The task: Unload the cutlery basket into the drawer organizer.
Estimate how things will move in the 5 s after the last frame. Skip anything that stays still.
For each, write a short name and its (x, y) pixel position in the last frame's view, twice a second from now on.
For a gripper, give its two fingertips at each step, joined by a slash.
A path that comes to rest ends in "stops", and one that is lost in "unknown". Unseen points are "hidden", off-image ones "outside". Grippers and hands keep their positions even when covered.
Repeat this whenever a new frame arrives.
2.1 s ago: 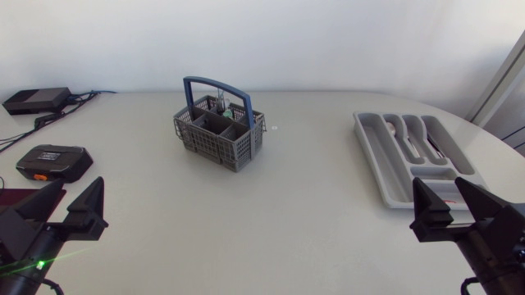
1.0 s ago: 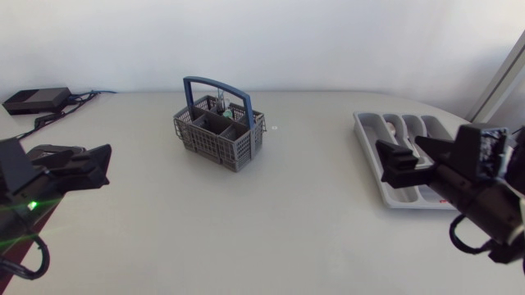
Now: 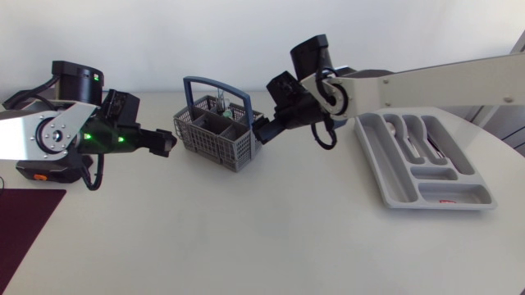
gray cutlery basket with blue handle: (219, 132) (219, 132) (220, 135) (238, 173) (243, 177) (243, 177) (243, 177) (242, 177) (240, 176) (235, 174) (234, 174)
metal fork: (223, 115) (223, 115) (224, 117) (247, 153) (251, 159) (251, 159) (251, 159) (250, 159) (246, 155) (239, 147) (231, 121)
robot's left gripper: (150, 134)/(179, 141) (156, 129)/(184, 136) (158, 136)/(185, 143) (154, 130)/(181, 141) (158, 132)/(185, 150) (219, 143)/(239, 169) (240, 143)/(257, 164) (252, 142)/(260, 151) (251, 146)/(252, 147) (243, 126)/(243, 126) (225, 101)/(225, 101)
robot's right gripper: (252, 132)/(276, 118) (240, 122)/(249, 115) (243, 124)/(247, 121) (271, 166)/(275, 162) (281, 190)/(302, 168) (308, 196)/(331, 173) (316, 192)/(338, 169) (322, 191)/(345, 170) (321, 195)/(343, 175) (318, 197)/(339, 177) (316, 203)/(337, 180)

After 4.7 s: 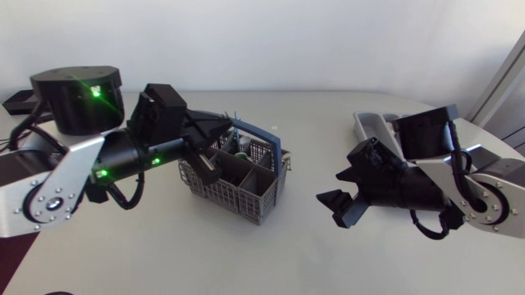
metal fork: (235, 142) (228, 107) (272, 172) (285, 179) (285, 182) (286, 195) (355, 157) (421, 120) (429, 120) (426, 127) (419, 138)
robot's left gripper: (233, 121)/(233, 121) (228, 89)/(228, 89) (277, 154)/(277, 154) (293, 163)/(293, 163) (289, 159)/(289, 159) (283, 138)/(290, 150) (223, 27)/(252, 29) (188, 86)/(221, 109) (187, 114)/(217, 138) (195, 123)/(225, 149) (190, 137)/(218, 162)
robot's right gripper: (316, 200)/(337, 179) (318, 204)/(339, 177) (300, 219)/(318, 177) (275, 224)/(283, 196) (278, 214)/(279, 209) (284, 222)/(284, 222) (351, 189)/(351, 189) (417, 144)/(417, 144) (435, 144)/(435, 144) (426, 142)/(426, 142) (412, 148)/(426, 145)

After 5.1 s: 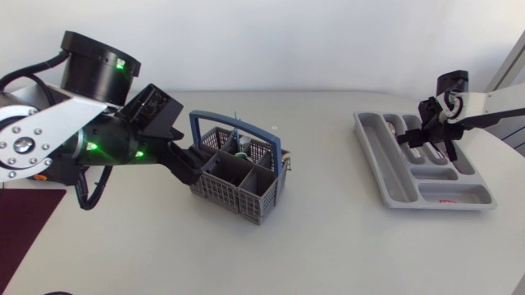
robot's left gripper: (183, 135)/(212, 159) (171, 139)/(201, 162) (173, 148)/(202, 172) (174, 151)/(202, 177) (174, 159)/(201, 187) (175, 162)/(202, 190) (177, 164)/(203, 192) (180, 165)/(205, 193) (181, 165)/(206, 194) stops
robot's right gripper: (414, 145)/(432, 142) (395, 138)/(420, 131) (415, 135)/(436, 129) (414, 143)/(430, 135) (408, 150)/(421, 144) (407, 151)/(416, 147) (405, 154)/(412, 151) (407, 152)/(411, 151) (407, 149)/(413, 147) (408, 149)/(412, 148) (409, 150)/(410, 150)

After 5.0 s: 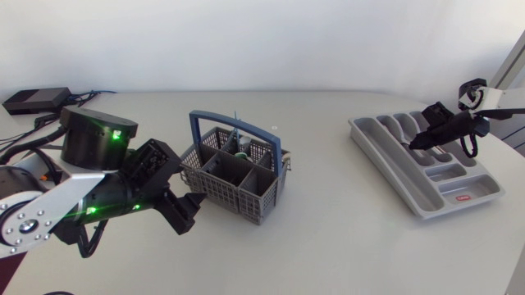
robot's left gripper: (183, 168)/(208, 197) (184, 169)/(209, 198) (185, 170)/(210, 199) (189, 174)/(212, 202) (191, 174)/(214, 202) (192, 174)/(215, 203) (194, 175)/(217, 204) (194, 175)/(217, 204) (195, 176)/(218, 205) stops
robot's right gripper: (409, 150)/(410, 150) (405, 148)/(412, 146) (402, 140)/(411, 136) (398, 146)/(405, 143) (402, 145)/(404, 144) (402, 145)/(403, 145) (403, 148)/(404, 147) (401, 149)/(406, 147) (403, 141)/(411, 137) (403, 140)/(411, 135) (400, 147)/(408, 143)

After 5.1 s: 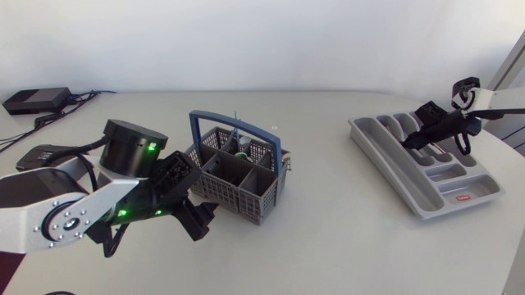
metal fork: (411, 146) (411, 146) (409, 148) (407, 151) (408, 151) (408, 150) (411, 147) (415, 142) (419, 137) (415, 141) (419, 142)
robot's right gripper: (402, 148)/(409, 144) (405, 153)/(409, 151) (404, 154)/(408, 152) (399, 159)/(407, 155) (402, 154)/(408, 151) (403, 154)/(405, 153) (403, 153)/(403, 153) (406, 147)/(407, 147) (419, 133)/(420, 132) (402, 144)/(403, 143) (401, 140)/(420, 130)

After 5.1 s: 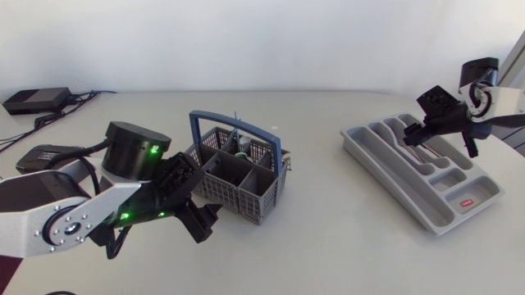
metal fork: (420, 143) (420, 143) (419, 142) (417, 140) (417, 138) (416, 138) (410, 138) (403, 136) stops
gray drawer organizer: (420, 170) (420, 170) (421, 168) (424, 163) (425, 161) (424, 161) (418, 159) (409, 156) stops
robot's left gripper: (201, 178)/(224, 208) (202, 179)/(225, 209) (202, 179)/(224, 209) (201, 181)/(224, 211) (201, 180)/(223, 210) (201, 178)/(224, 209) (199, 180)/(222, 211) (199, 179)/(222, 210) (189, 174)/(214, 203) (157, 164)/(175, 177) (177, 171)/(178, 172)
robot's right gripper: (403, 137)/(424, 125) (373, 158)/(377, 155) (349, 150)/(351, 149) (355, 137)/(356, 136) (391, 147)/(392, 146) (418, 201)/(420, 200) (395, 201)/(397, 200) (371, 187)/(373, 185) (372, 167)/(389, 155) (329, 161)/(337, 153) (294, 151)/(295, 150)

